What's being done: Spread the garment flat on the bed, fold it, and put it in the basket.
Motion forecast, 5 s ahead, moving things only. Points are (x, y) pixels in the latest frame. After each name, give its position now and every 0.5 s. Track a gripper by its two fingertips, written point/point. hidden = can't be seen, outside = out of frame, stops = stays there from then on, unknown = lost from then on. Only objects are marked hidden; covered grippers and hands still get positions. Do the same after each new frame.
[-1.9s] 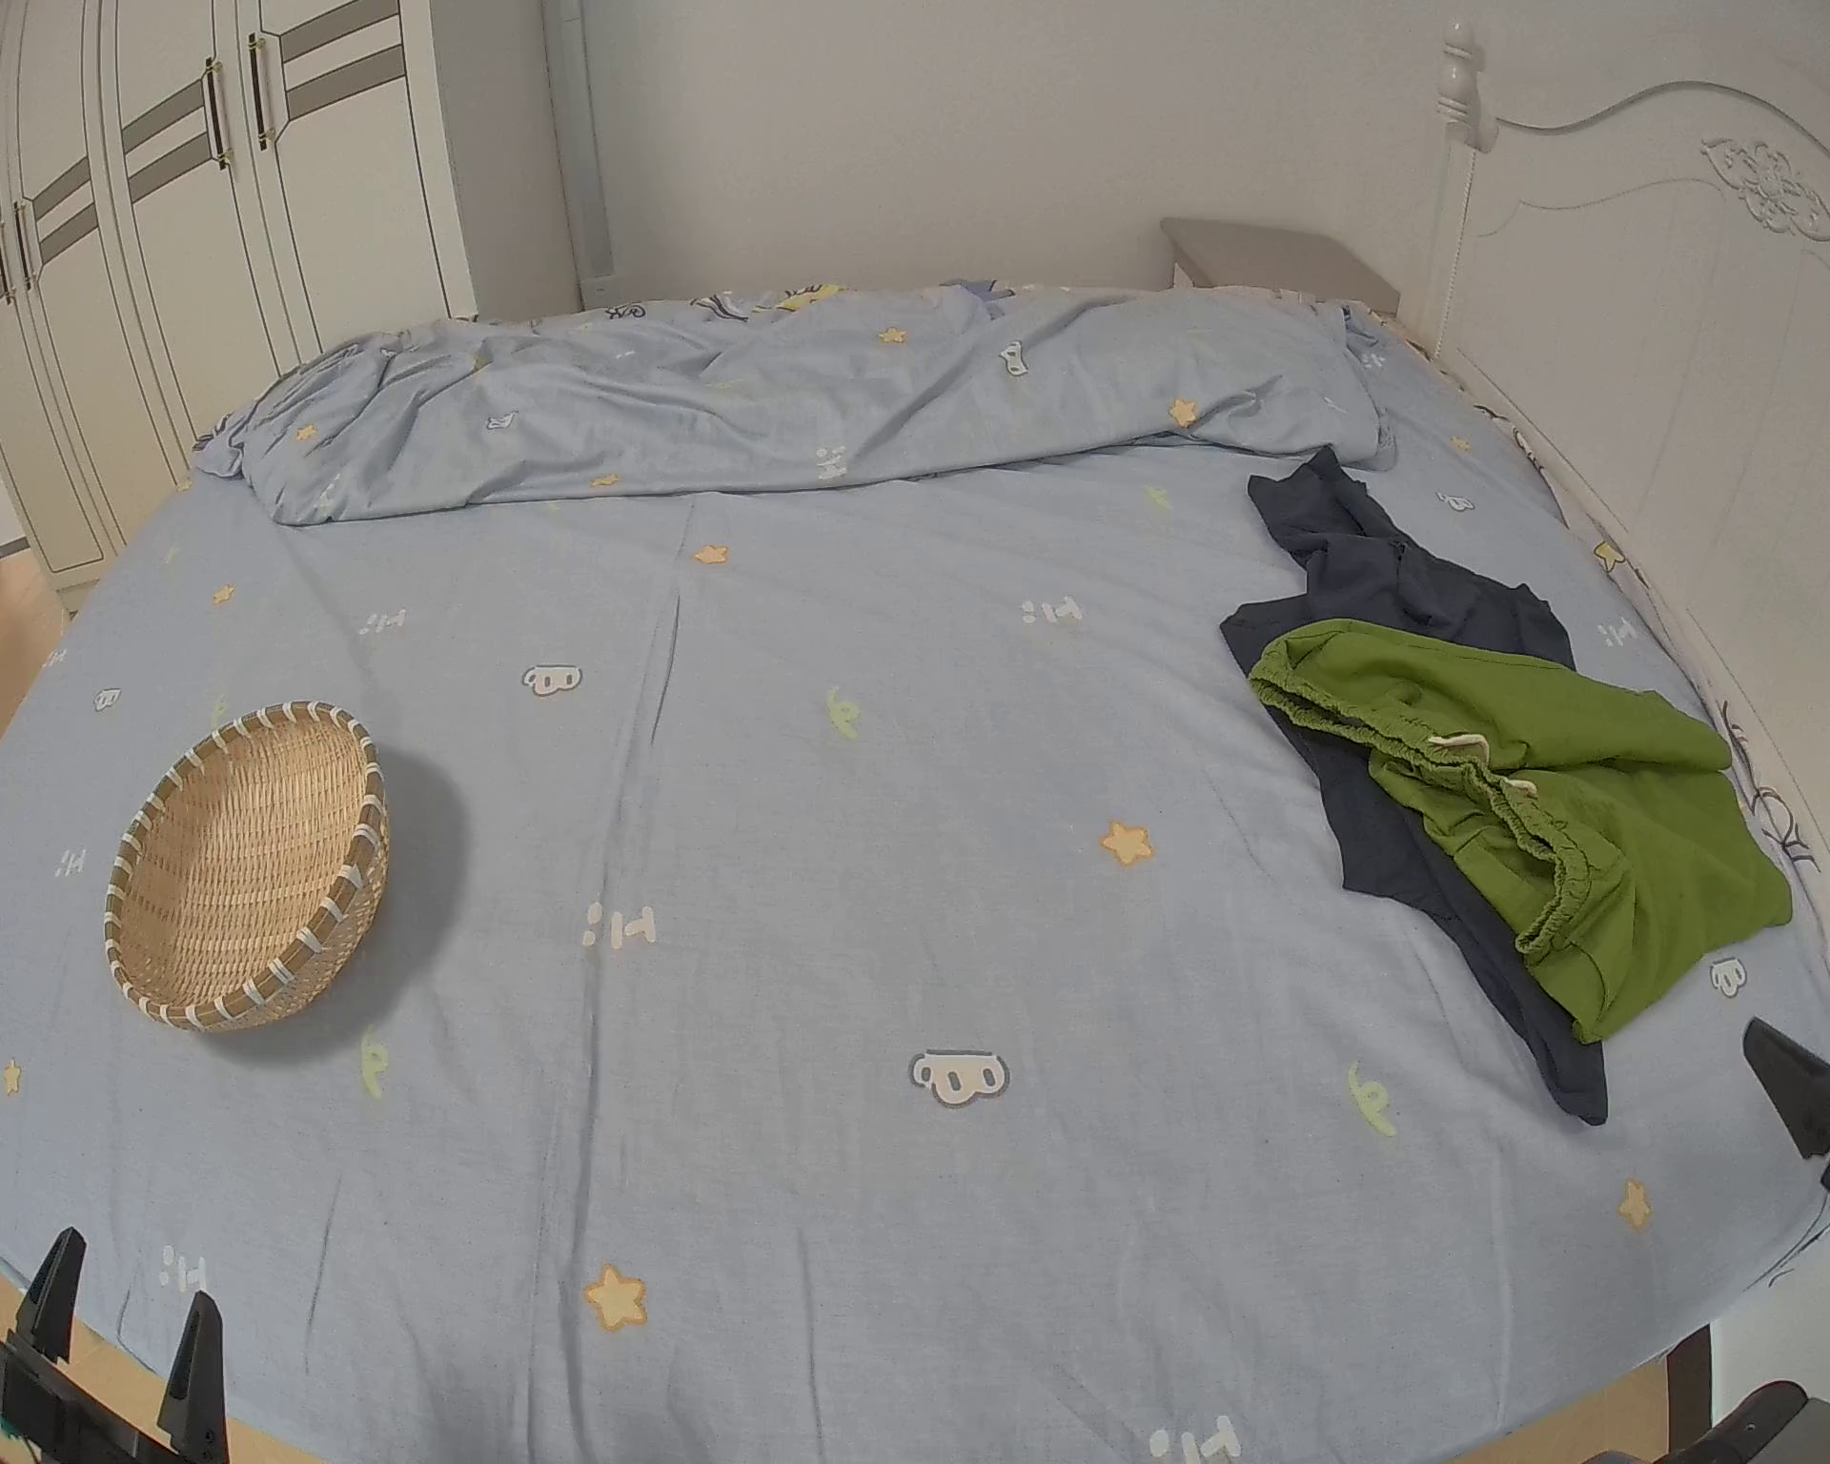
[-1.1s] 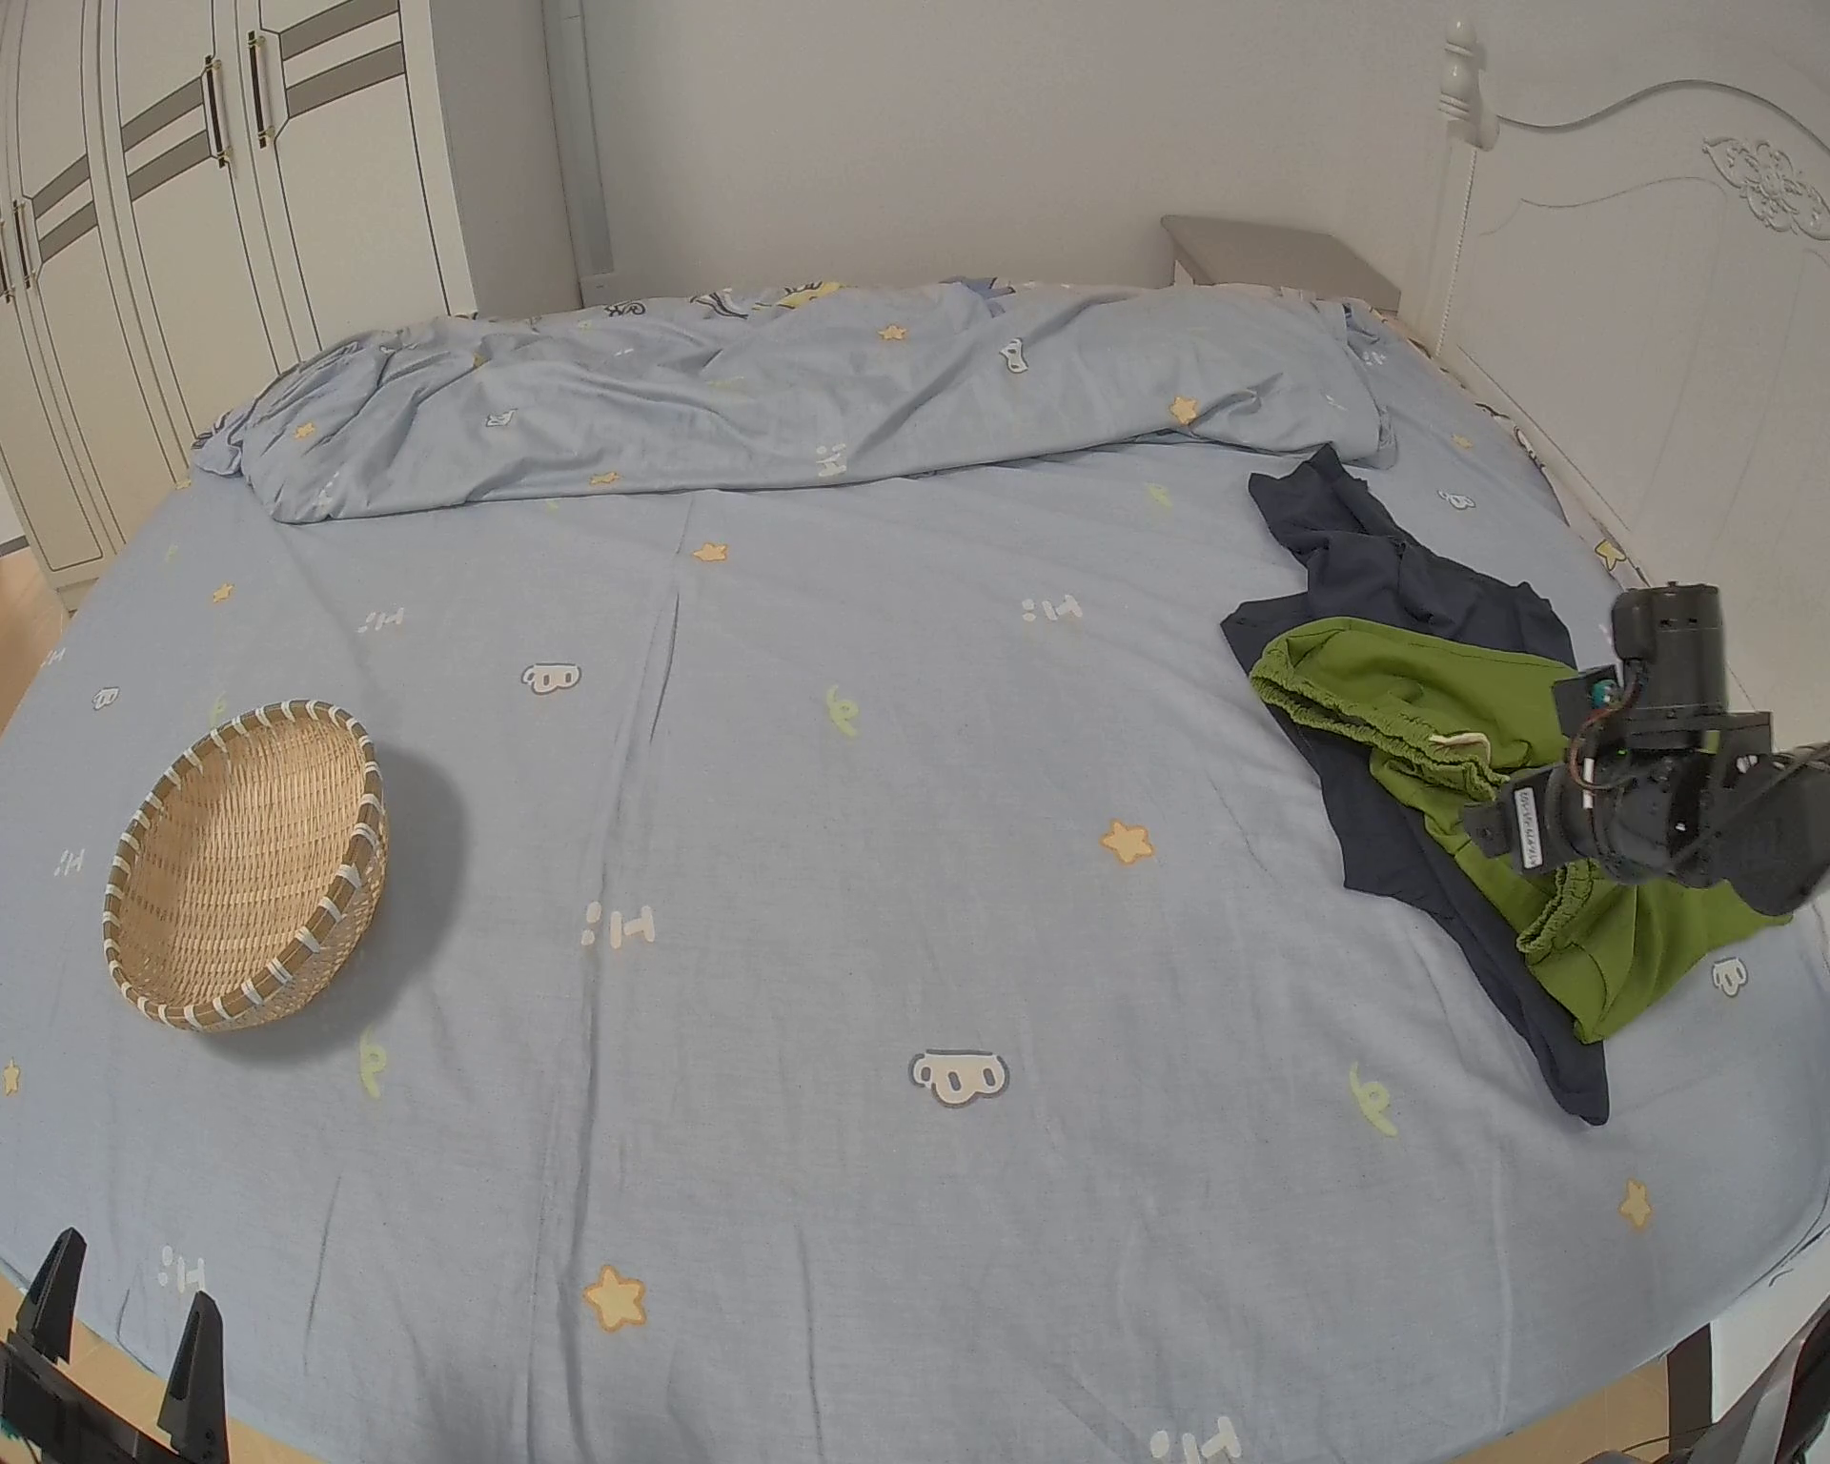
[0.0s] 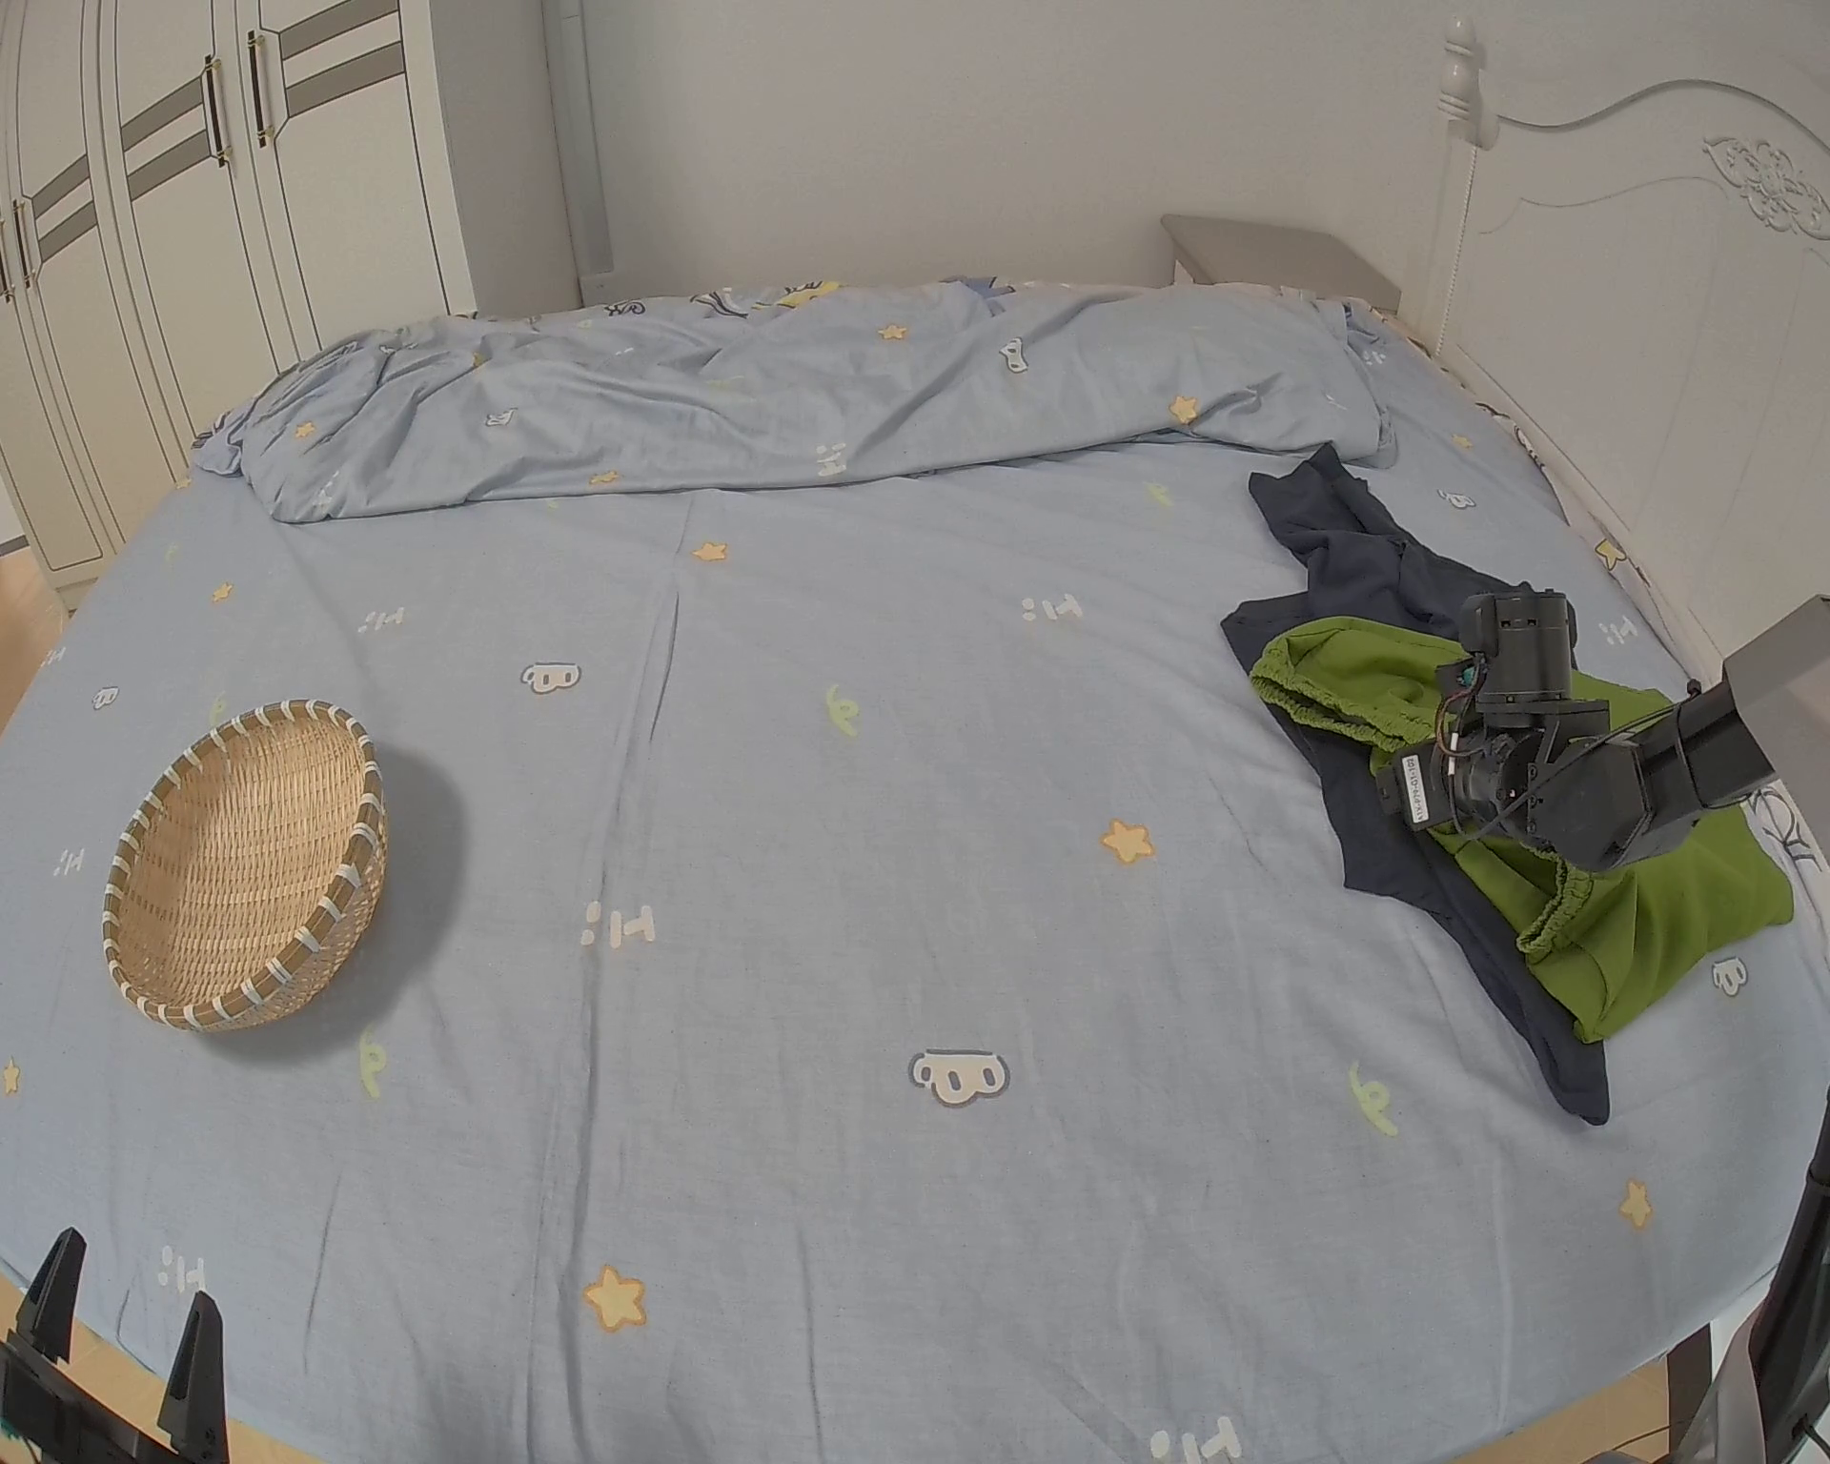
green drawstring shorts: (1553, 798) (1553, 798) (1550, 803) (1437, 852) (1252, 889) (1081, 924) (1047, 998) (1052, 1015) stops
robot's left gripper: (81, 1228)/(209, 1294) (81, 1228)/(209, 1294) (81, 1228)/(209, 1294) (81, 1228)/(209, 1294) (81, 1228)/(209, 1294) (81, 1228)/(210, 1295) (81, 1228)/(210, 1295) (81, 1229)/(210, 1295) (82, 1227)/(216, 1300) outside/(72, 1185) (334, 1087)/(426, 1182)
robot's right gripper: (1387, 771)/(1501, 734) (1438, 751)/(1449, 748) (1430, 754)/(1442, 751) (1266, 760)/(1282, 757) (943, 724)/(964, 724) (740, 680)/(762, 684) (676, 865)/(697, 864) (649, 907)/(847, 897) (926, 839)/(1106, 848) (1017, 806)/(1192, 824) (1236, 818)/(1392, 832)

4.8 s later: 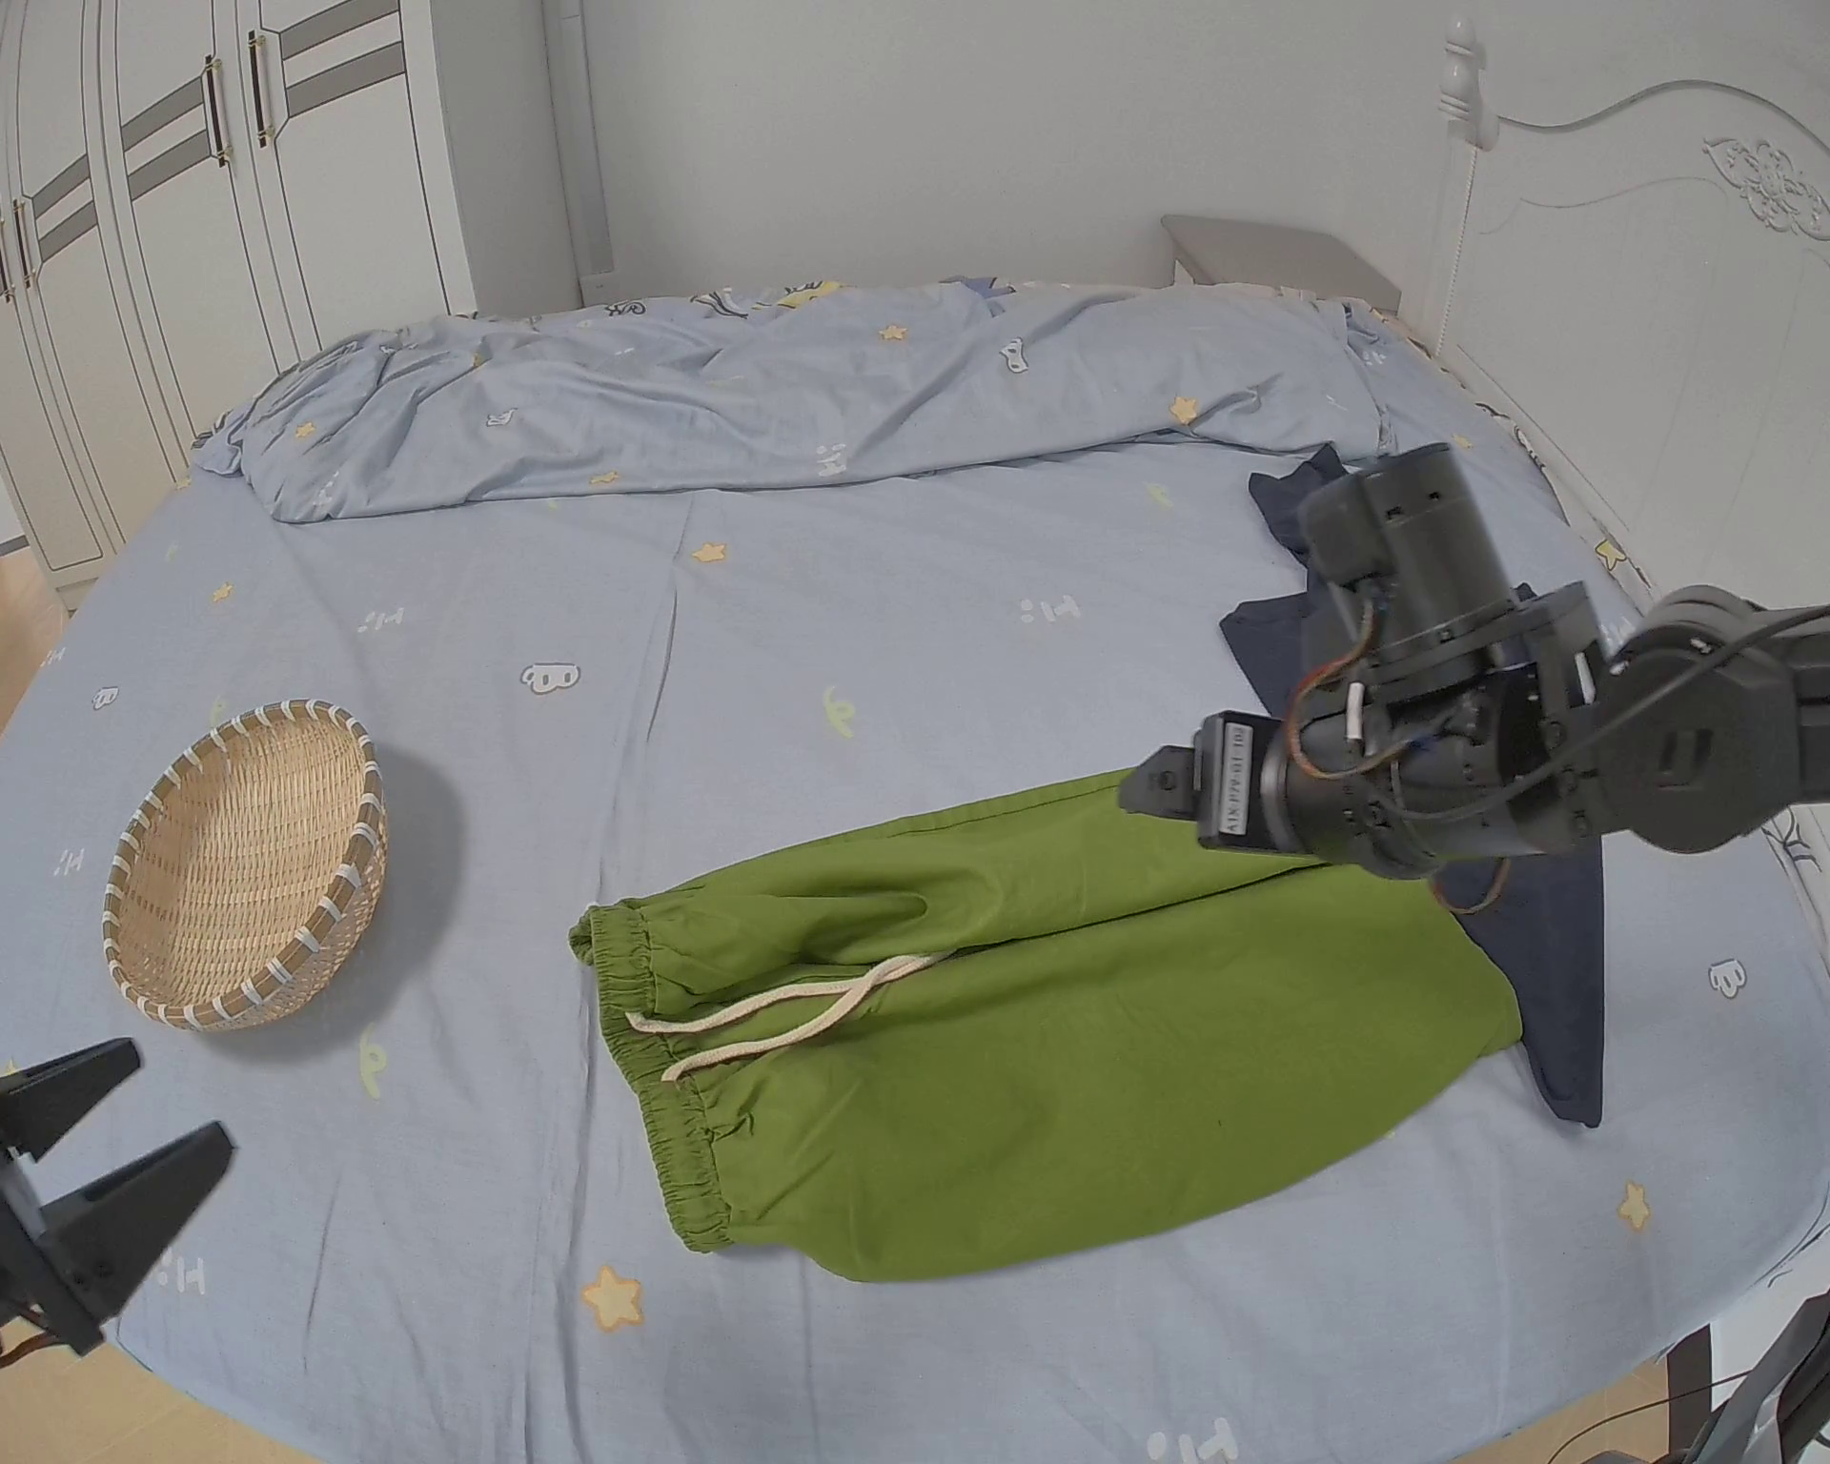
green drawstring shorts: (1052, 1015) (1052, 1015) (1052, 1015) (1052, 1015) (1052, 1015) (1043, 1015) (998, 1032) (945, 1060) (927, 1066) (909, 1072) (909, 1072)
robot's left gripper: (131, 1040)/(216, 1131) (561, 1242)/(660, 1342) (649, 1239)/(756, 1336) (682, 1202)/(791, 1299) (702, 1173)/(808, 1266) (731, 1221)/(743, 1232) (607, 1232)/(620, 1236) (478, 1247)/(489, 1249) (451, 1227)/(462, 1229) (451, 1217)/(461, 1218) (452, 1211)/(462, 1212)
robot's right gripper: (1131, 793)/(1300, 812) (1361, 872)/(1495, 874) (1418, 888)/(1541, 883) (1420, 898)/(1543, 893) (1421, 899)/(1543, 893) (1420, 901)/(1542, 896) (1416, 903)/(1539, 896) (1413, 966)/(1521, 969) (1355, 1116)/(1434, 1124) (1302, 1195)/(1368, 1195) (1268, 1207)/(1329, 1197)

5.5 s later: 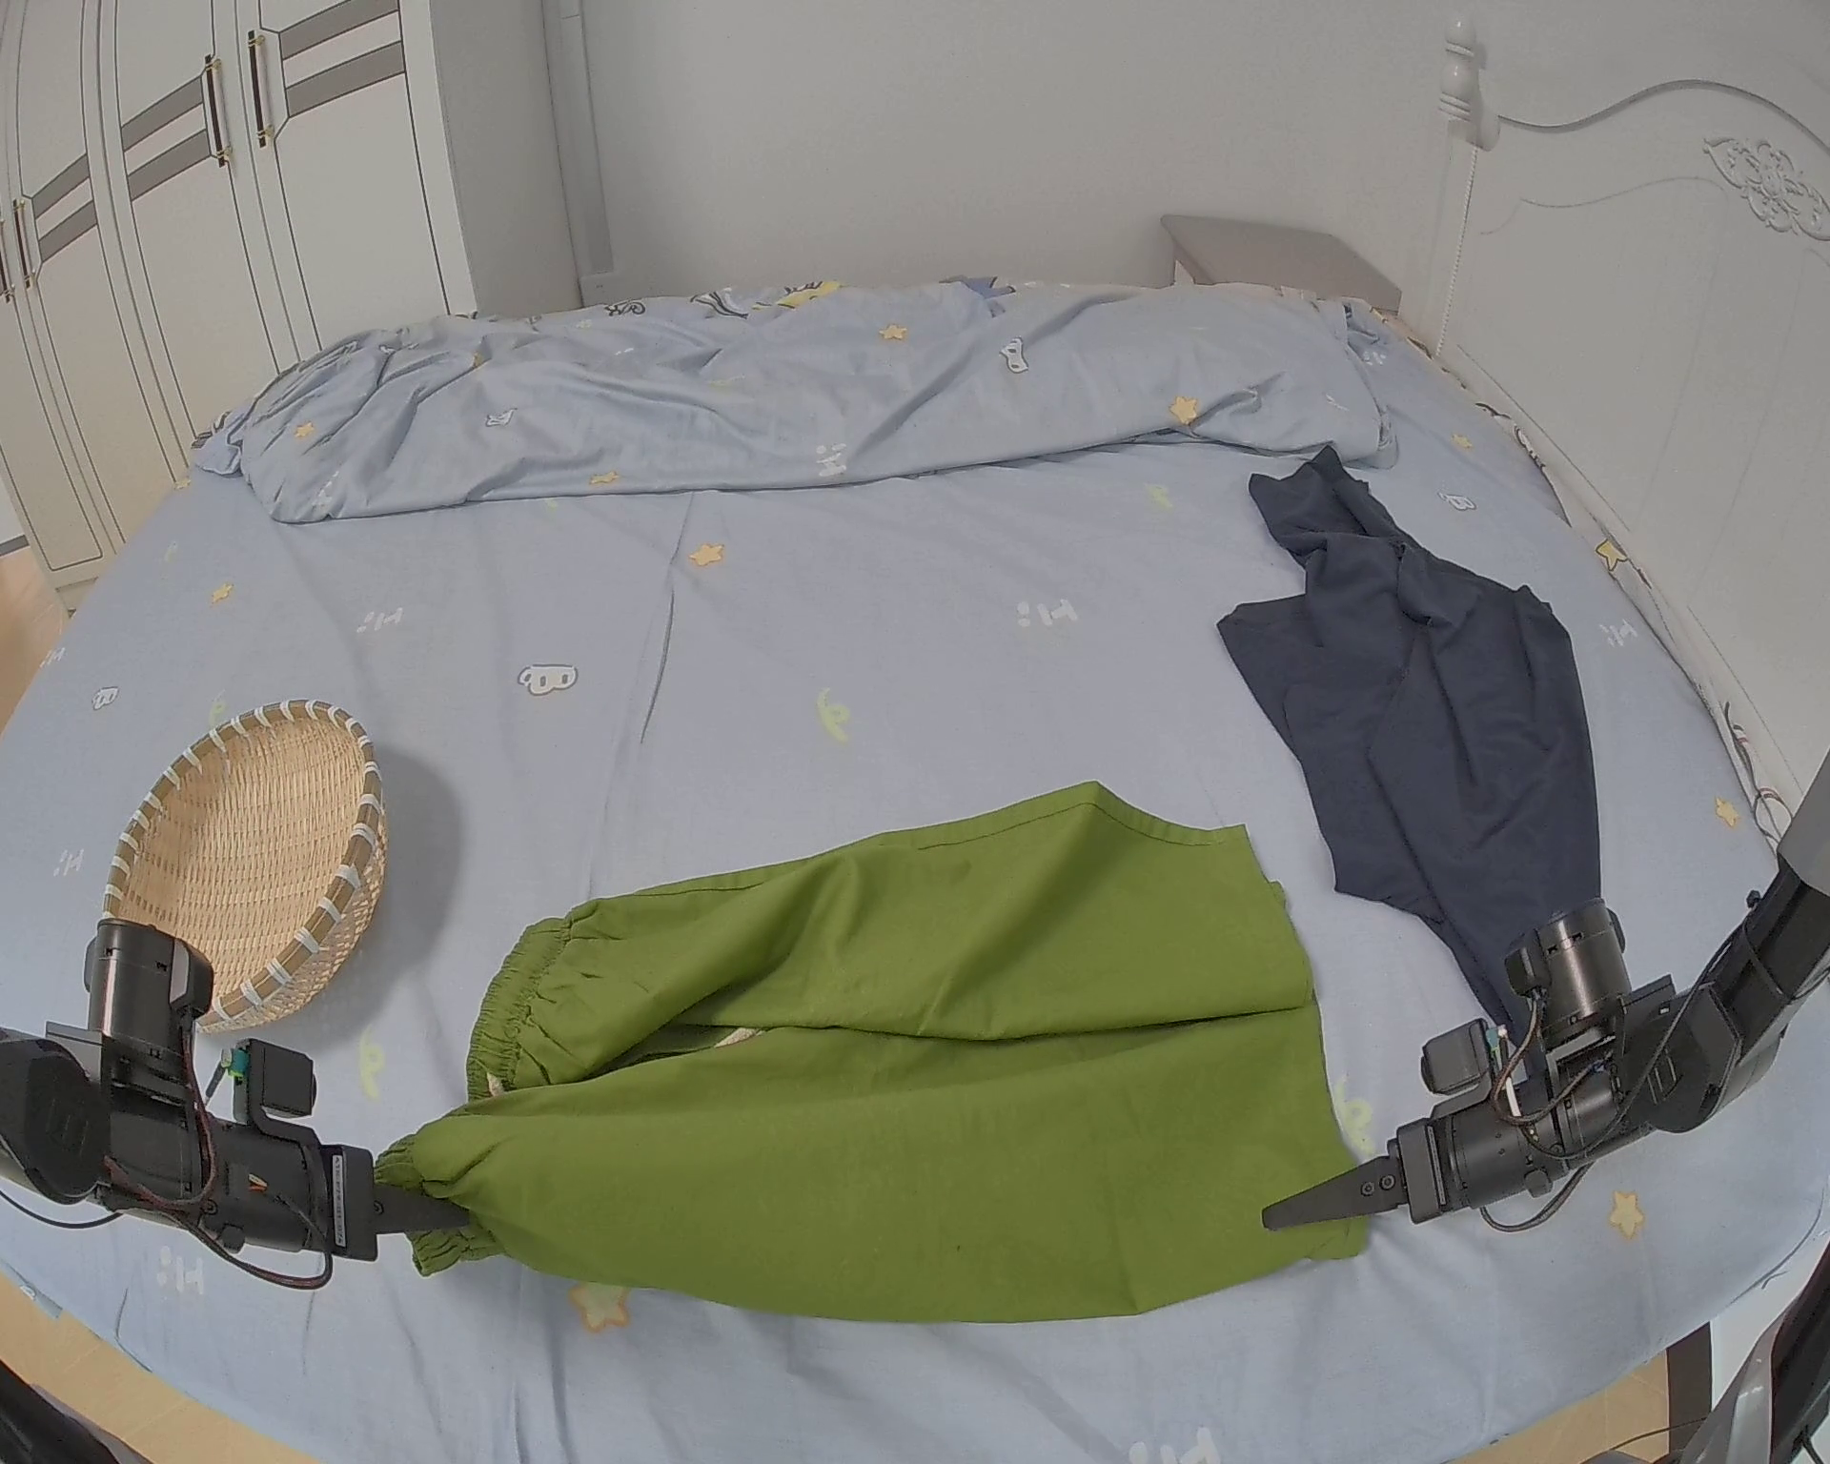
green drawstring shorts: (909, 1072) (911, 1076) (902, 1117) (897, 1156) (899, 1168) stops
robot's left gripper: (452, 1211)/(462, 1212) (448, 1208)/(458, 1209) (427, 1274)/(437, 1275) (414, 1311)/(424, 1314) (431, 1329)/(441, 1331) (410, 1326)/(474, 1342) (368, 1267)/(456, 1281) (327, 950)/(409, 884) (452, 859)/(549, 800) (502, 923)/(597, 871) (527, 943)/(606, 903)
robot's right gripper: (1270, 1230)/(1327, 1220) (1331, 1217)/(1336, 1217) (1368, 1247)/(1375, 1245) (1390, 1338)/(1398, 1333) (1389, 1364)/(1396, 1359) (1370, 1381)/(1412, 1351) (1354, 1329)/(1444, 1267) (1357, 942)/(1455, 911) (1338, 827)/(1439, 823) (1325, 862)/(1425, 856) (1322, 871)/(1422, 866)

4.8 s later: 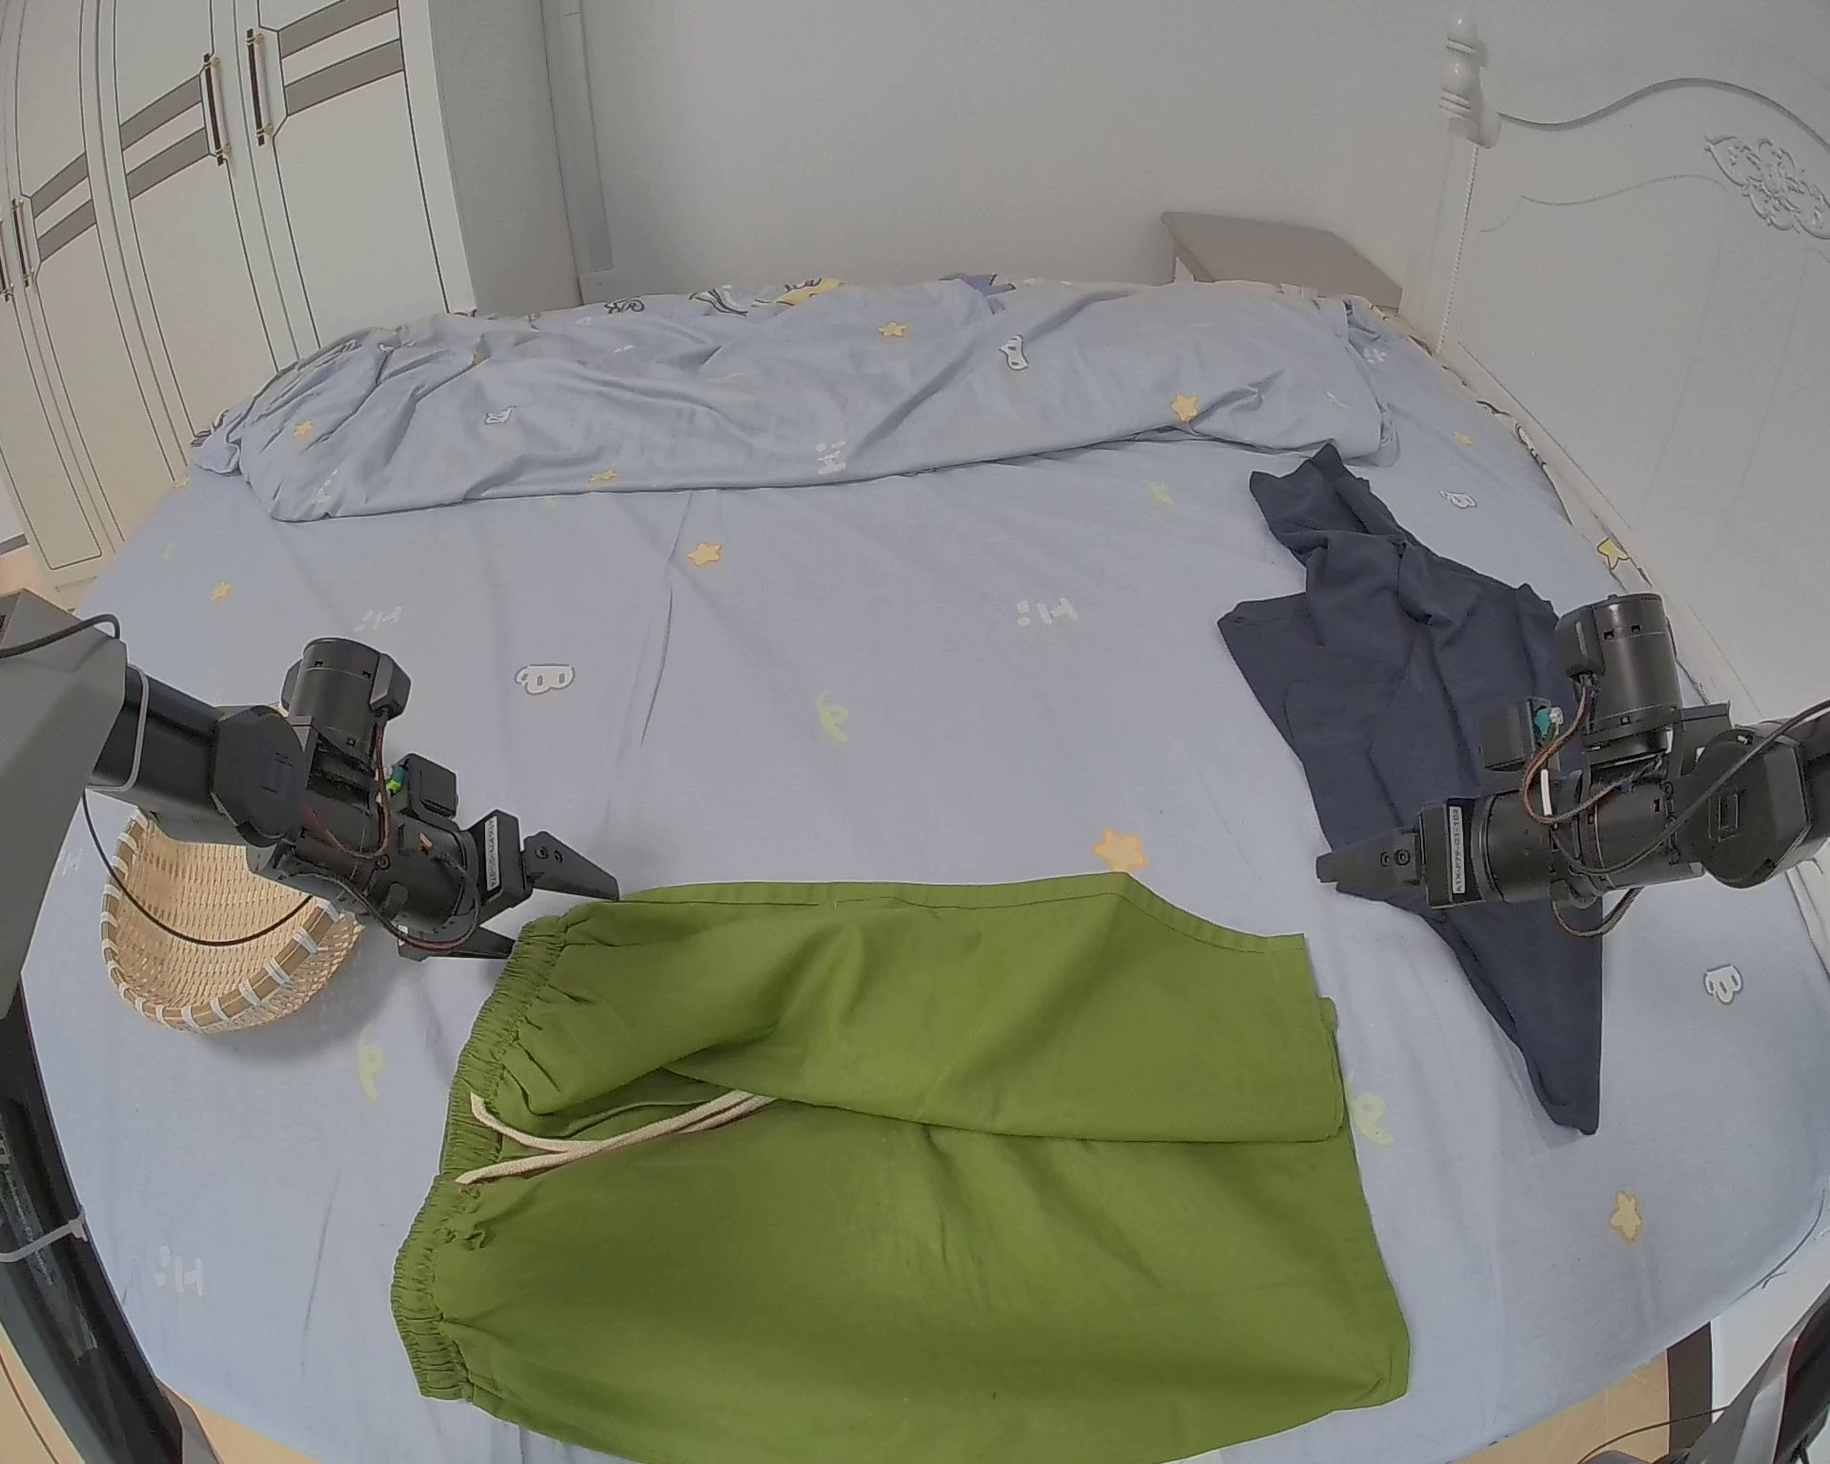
green drawstring shorts: (904, 1178) (904, 1178) (898, 1172) (895, 1169) (895, 1169) (895, 1169) (895, 1169) (896, 1159) (897, 1146) (901, 1111) (902, 1064)
robot's left gripper: (517, 940)/(613, 890) (563, 932)/(570, 929) (529, 898)/(536, 894) (517, 886)/(524, 881) (518, 882)/(525, 878) (519, 883)/(526, 879) (517, 882)/(524, 878) (516, 881)/(523, 877) (510, 879)/(517, 874) (485, 847)/(492, 843) (455, 797)/(462, 793)
robot's right gripper: (1323, 868)/(1423, 862) (1324, 869)/(1425, 864) (1312, 882)/(1412, 877) (1257, 950)/(1353, 941) (1232, 950)/(1325, 938) (1210, 975)/(1302, 962) (1216, 970)/(1307, 959) (1248, 966)/(1275, 963) (1271, 947)/(1277, 946) (1285, 768)/(1292, 767) (1252, 658)/(1261, 657)

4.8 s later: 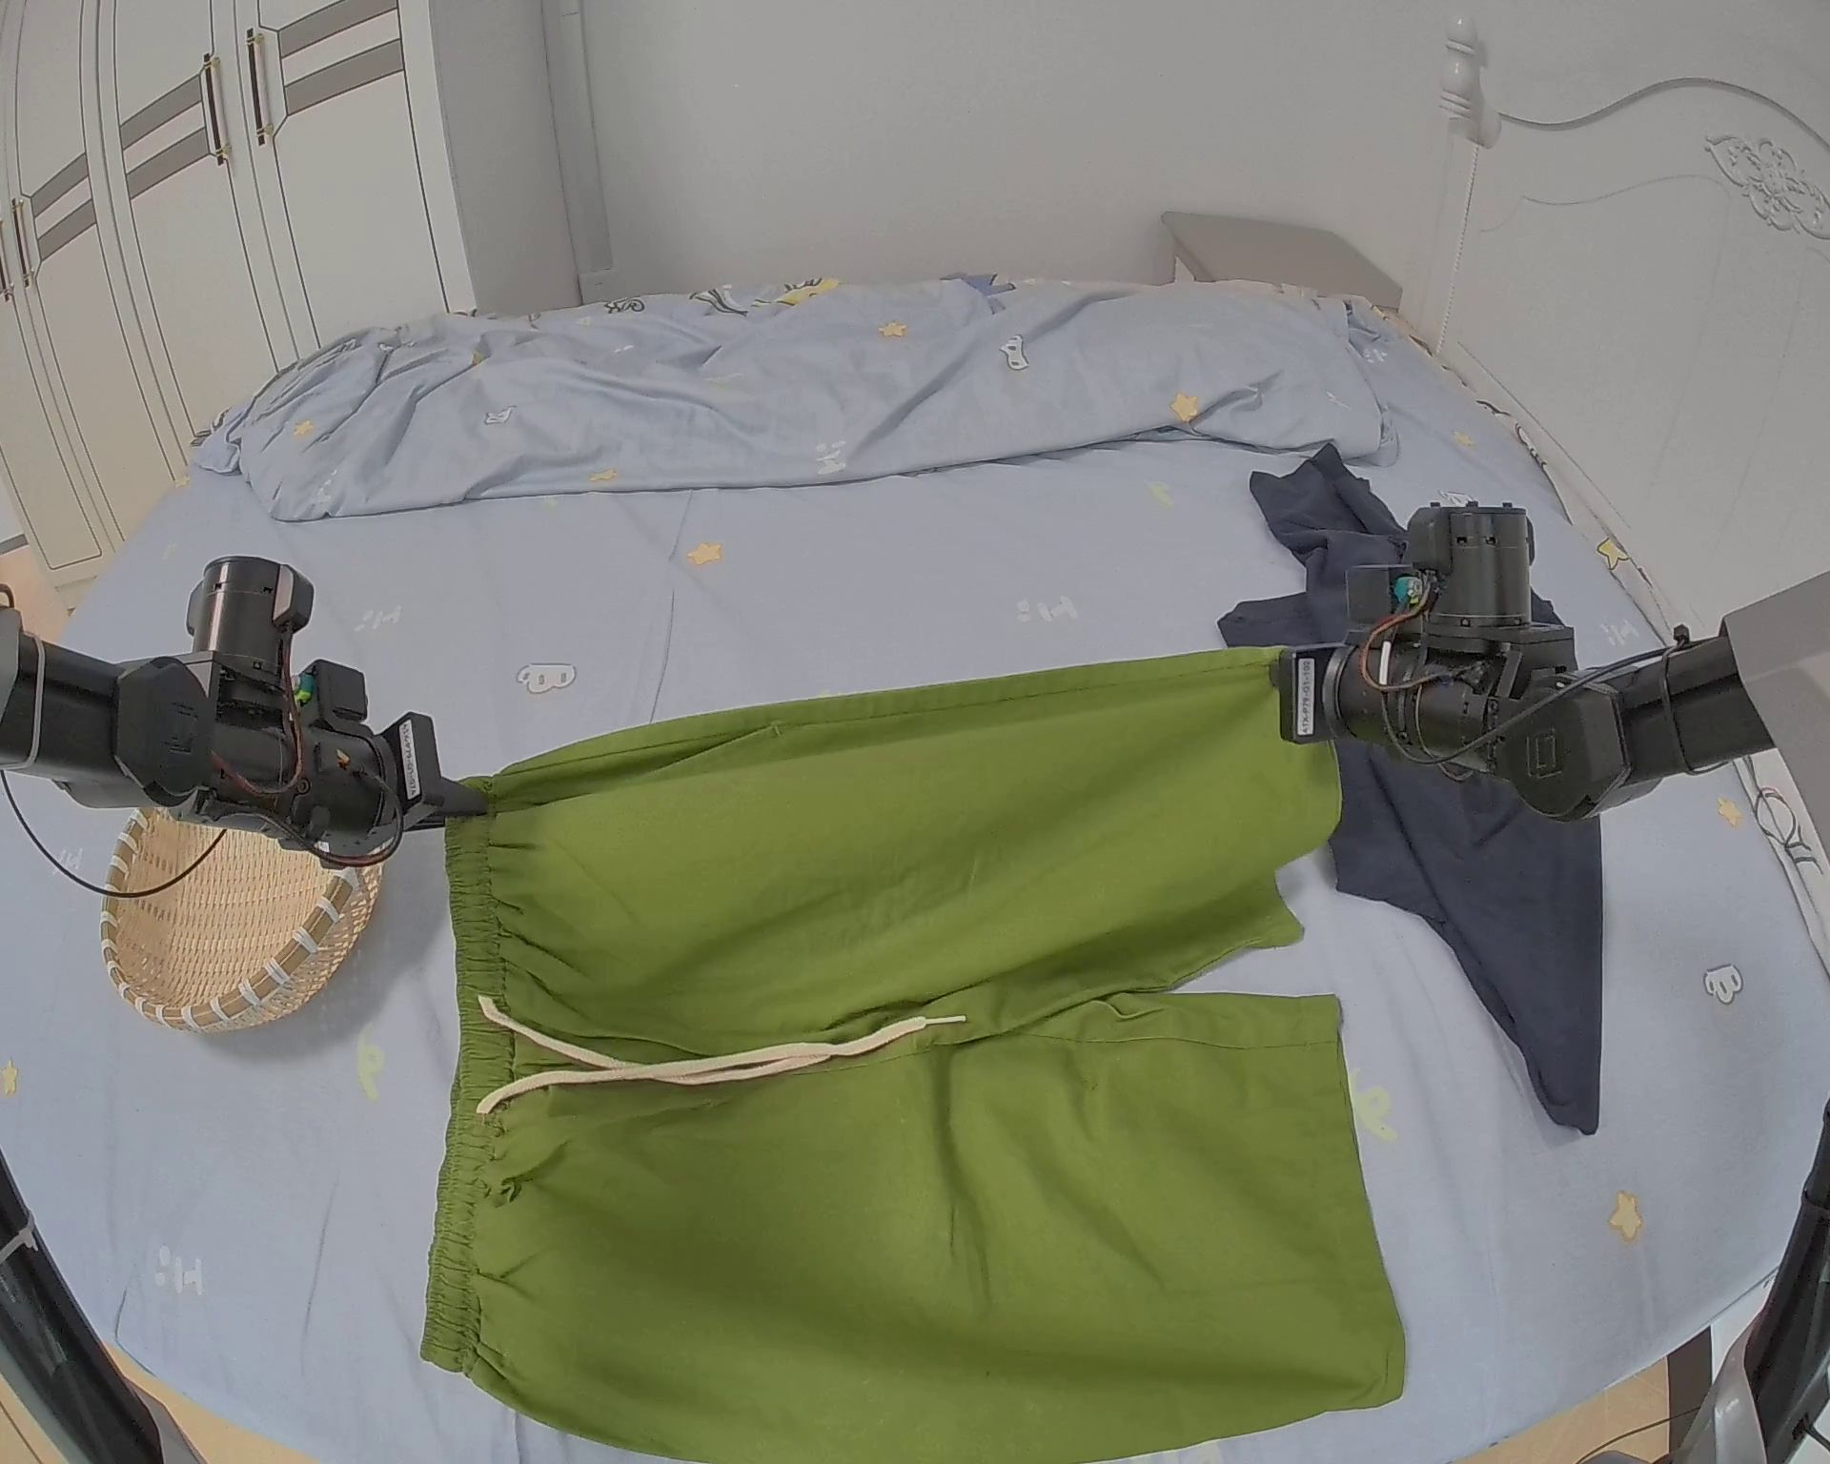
robot's left gripper: (467, 809)/(475, 805) (442, 790)/(449, 786) (431, 785)/(438, 781) (420, 787)/(427, 784) (433, 797)/(456, 787) (415, 810)/(513, 765) (419, 802)/(517, 740) (403, 1074)/(498, 1027) (420, 1280)/(505, 1265) (423, 1315)/(508, 1305) (426, 1327)/(512, 1320)
robot's right gripper: (1287, 670)/(1296, 668) (1221, 627)/(1230, 626) (1200, 595)/(1209, 594) (1180, 618)/(1189, 616) (1178, 636)/(1187, 634) (1103, 658)/(1221, 636) (1174, 648)/(1292, 639) (1304, 831)/(1424, 833) (1371, 927)/(1485, 933) (1376, 936)/(1490, 940) (1360, 956)/(1475, 955)

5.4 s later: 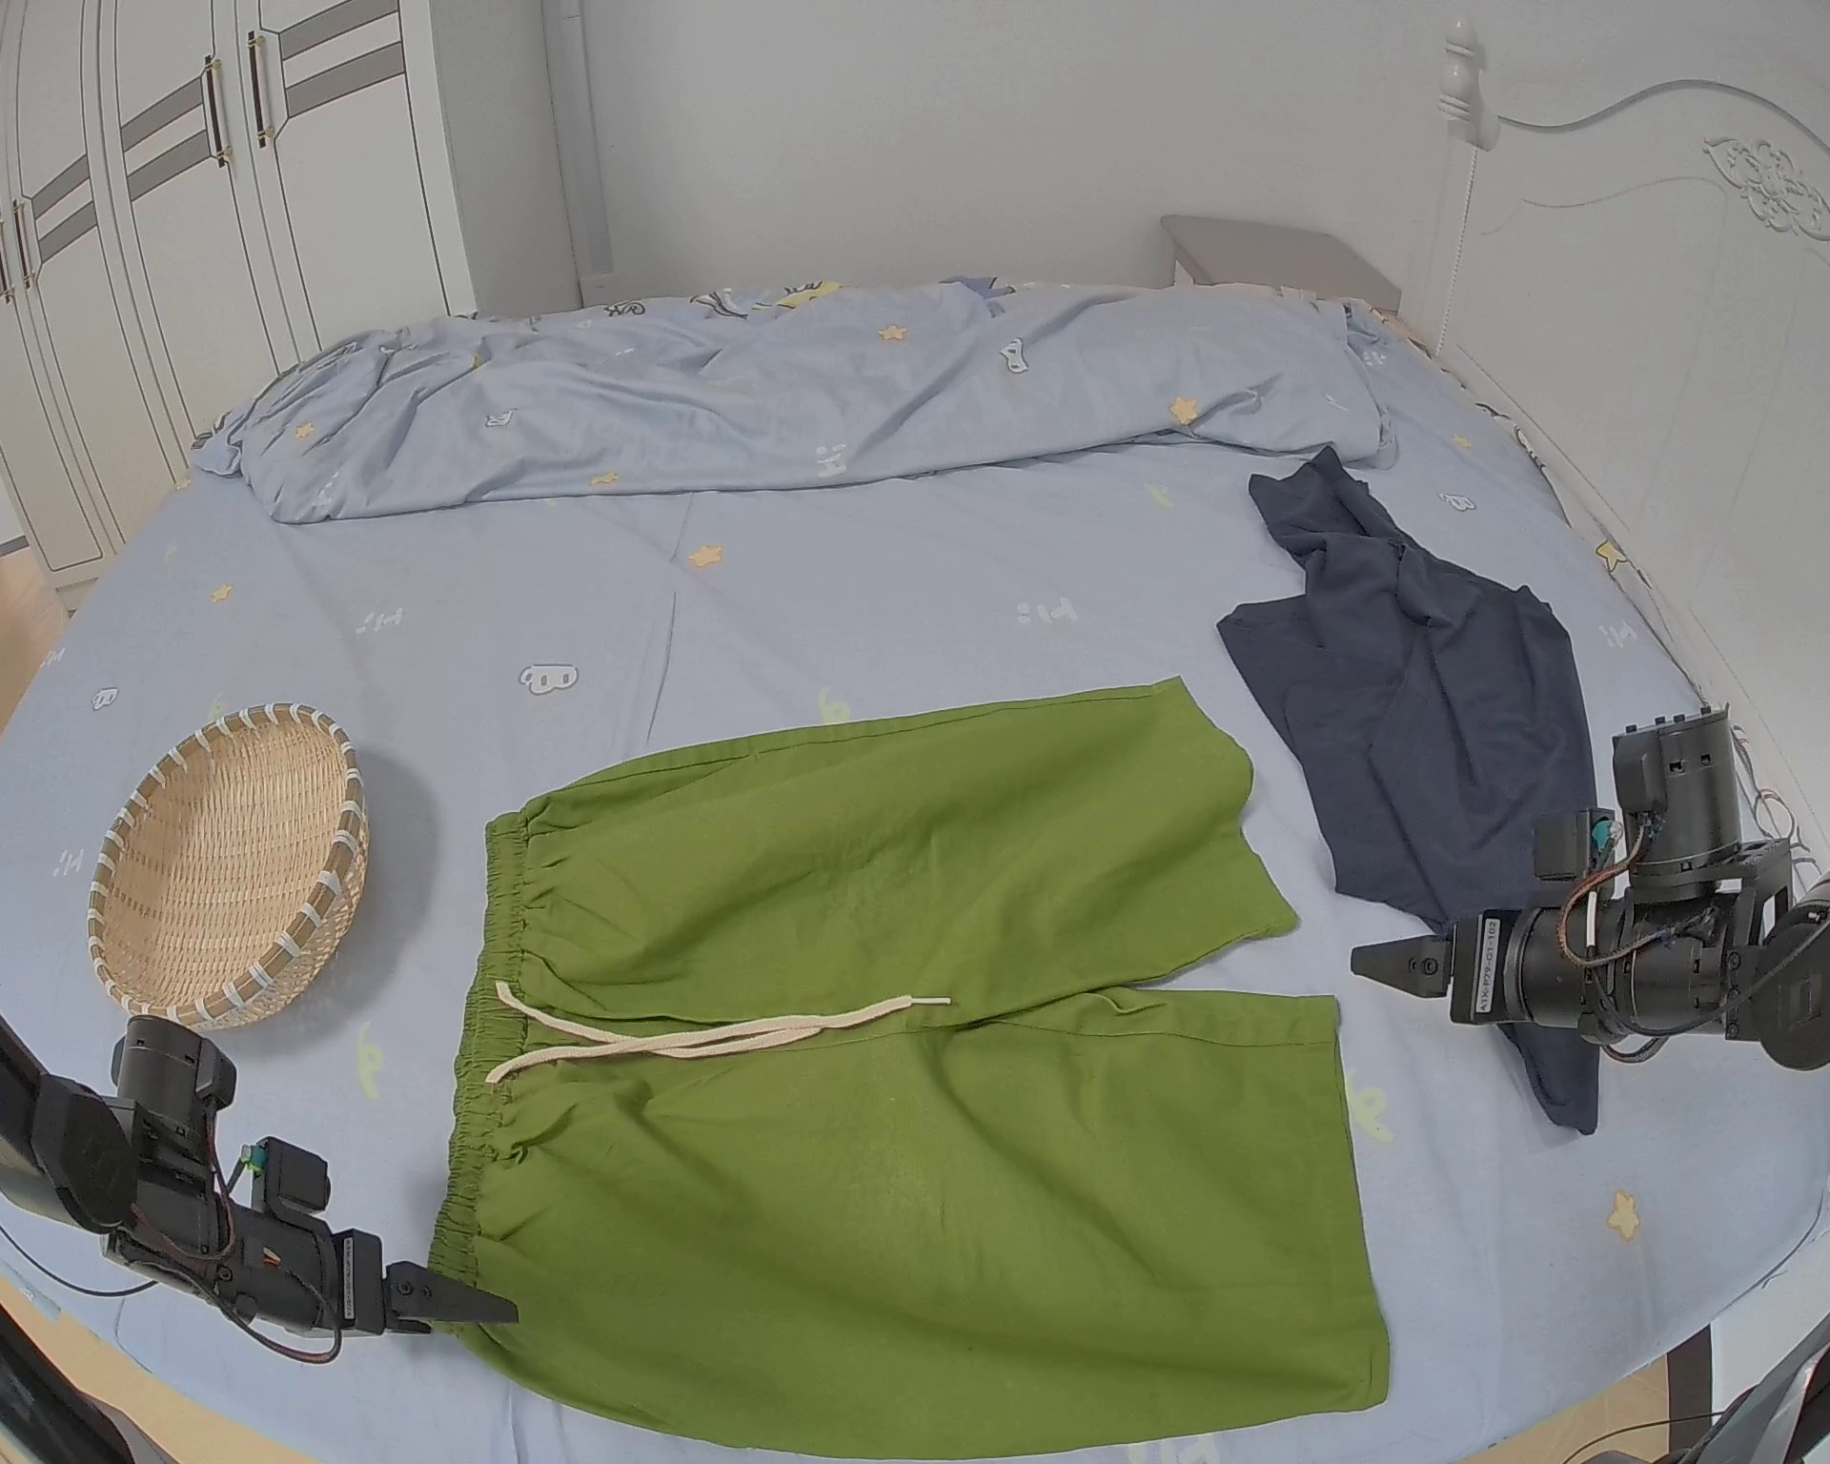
green drawstring shorts: (901, 1078) (900, 1078) (898, 1078) (898, 1078) (898, 1078) (898, 1078) (898, 1078) (898, 1081) (900, 1084) (895, 1053) (886, 1012)
robot's left gripper: (427, 1319)/(512, 1313) (454, 1306)/(495, 1302) (431, 1291)/(439, 1290) (427, 1286)/(436, 1286) (430, 1286)/(438, 1285) (432, 1287)/(440, 1286) (434, 1288)/(442, 1287) (433, 1288)/(441, 1288) (430, 1288)/(438, 1287) (421, 1255)/(429, 1253) (412, 1070)/(420, 1064)
robot's right gripper: (1358, 958)/(1475, 956) (1359, 959)/(1475, 957) (1363, 1015)/(1477, 1010) (1341, 1313)/(1429, 1289) (1294, 1437)/(1379, 1393) (1270, 1449)/(1357, 1407) (1264, 1441)/(1352, 1401) (1318, 1433)/(1325, 1430) (1349, 1450)/(1354, 1447) (1342, 1332)/(1347, 1329) (1324, 1107)/(1329, 1105)

